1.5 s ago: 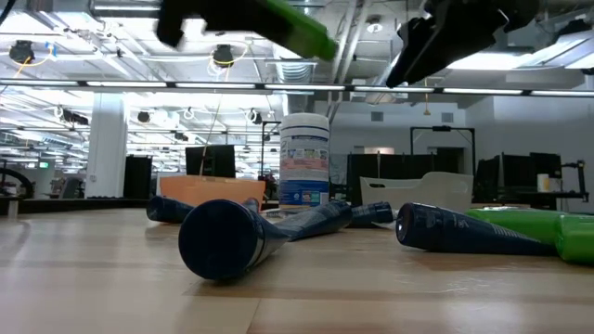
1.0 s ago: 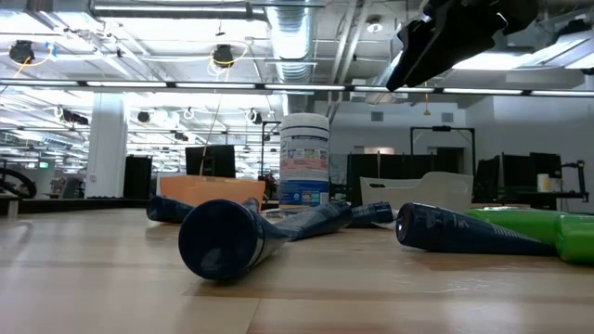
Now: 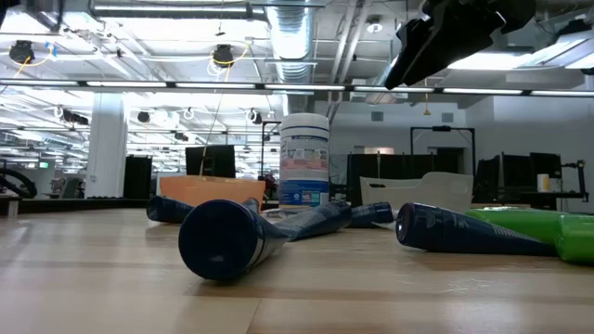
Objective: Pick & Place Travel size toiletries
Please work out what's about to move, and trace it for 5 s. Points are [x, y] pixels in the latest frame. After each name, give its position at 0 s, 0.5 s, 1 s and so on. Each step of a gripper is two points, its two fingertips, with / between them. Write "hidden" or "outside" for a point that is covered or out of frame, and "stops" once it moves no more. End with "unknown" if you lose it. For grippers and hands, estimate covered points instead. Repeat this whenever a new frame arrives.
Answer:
green bottle: [527, 226] [527, 226] [527, 226] [527, 226] [527, 226] [527, 226] [527, 226] [527, 226] [527, 226] [525, 226] [503, 191]
robot's right gripper: [402, 85]/[386, 89] [402, 85]/[386, 88] [402, 85]/[386, 88] [402, 85]/[386, 89] [403, 85]/[386, 89] [402, 99]/[391, 103] [518, 179]/[490, 172] [584, 229]/[527, 215] outside/[561, 253] outside/[563, 250] [563, 227]/[543, 222]

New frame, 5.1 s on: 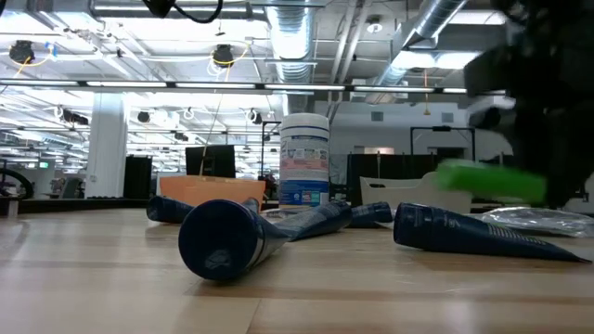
green bottle: [497, 183] [462, 128] [427, 73] [392, 19] [390, 20] [376, 30] [360, 53] [360, 50] [363, 53] [366, 57] [361, 59]
robot's left gripper: outside outside [318, 6]/[309, 28] outside outside/[331, 8] outside/[336, 35] outside/[334, 36] [362, 31]/[343, 71] [363, 22]/[351, 48] [361, 30]/[354, 45] [359, 33]/[354, 46]
robot's right gripper: [544, 203]/[526, 200] [429, 50]/[417, 55] [419, 55]/[407, 60] [412, 60]/[401, 64] [411, 61]/[400, 66] [399, 66]/[390, 72] [384, 95]/[376, 99] [387, 90]/[377, 95] [391, 96]/[381, 101] [394, 93]/[384, 98] [398, 91]/[381, 99]

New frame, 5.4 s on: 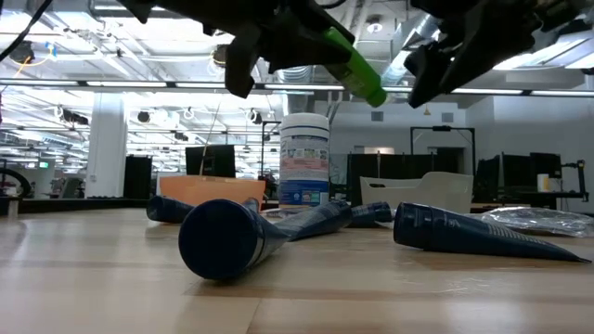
green bottle: [351, 64] [314, 2] hidden hidden hidden hidden hidden hidden hidden hidden hidden
robot's left gripper: [350, 40]/[347, 52] outside outside outside outside outside outside outside outside outside outside
robot's right gripper: [442, 93]/[413, 107] [471, 114]/[443, 126] [471, 114]/[443, 126] [469, 113]/[442, 125] [468, 113]/[441, 124] [468, 113]/[441, 124] [469, 113]/[441, 124] [475, 114]/[447, 127] outside/[539, 123] outside/[568, 164] outside/[578, 232]

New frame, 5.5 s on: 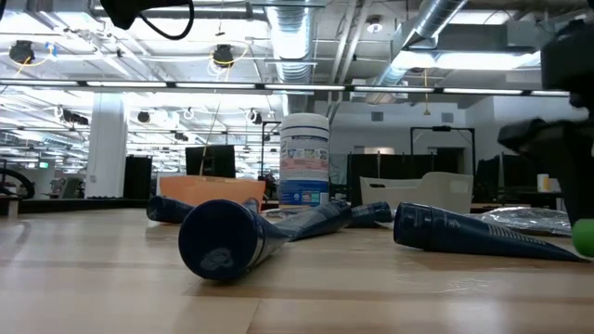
dark blue tube: [480, 234] [480, 234] [461, 234] [455, 234] stops
robot's right gripper: outside/[585, 236] [581, 182]/[549, 201] [577, 236]/[544, 234] [546, 185]/[532, 196] [563, 257]/[549, 253] [591, 219]/[549, 217] outside outside outside outside outside

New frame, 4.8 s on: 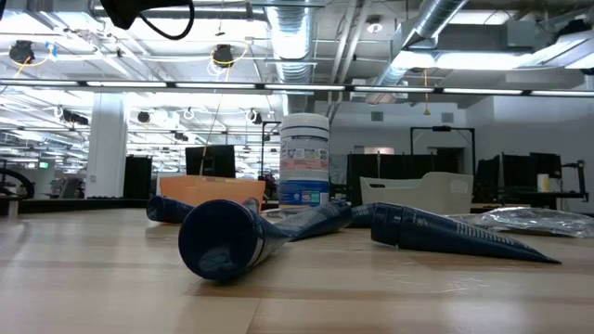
green bottle: hidden [551, 88] hidden hidden hidden hidden hidden hidden [162, 32] [44, 25] hidden
robot's left gripper: outside outside outside outside outside outside outside outside [230, 22]/outside [13, 32]/outside outside
robot's right gripper: outside outside [359, 13]/[354, 18] outside outside outside outside [279, 4]/[276, 8] [395, 91]/[376, 93] [406, 132]/[385, 127] [406, 131]/[386, 128]

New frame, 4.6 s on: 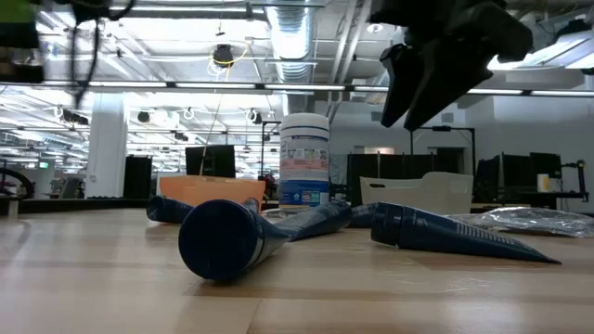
robot's right gripper: [405, 130]/[385, 127] [406, 131]/[386, 128] [408, 132]/[387, 128] [409, 133]/[388, 129] [409, 133]/[389, 129] [412, 127]/[388, 122] outside/[405, 16] [461, 7]/[445, 27] [465, 34]/[449, 53] [483, 49]/[463, 69] [464, 94]/[463, 111]

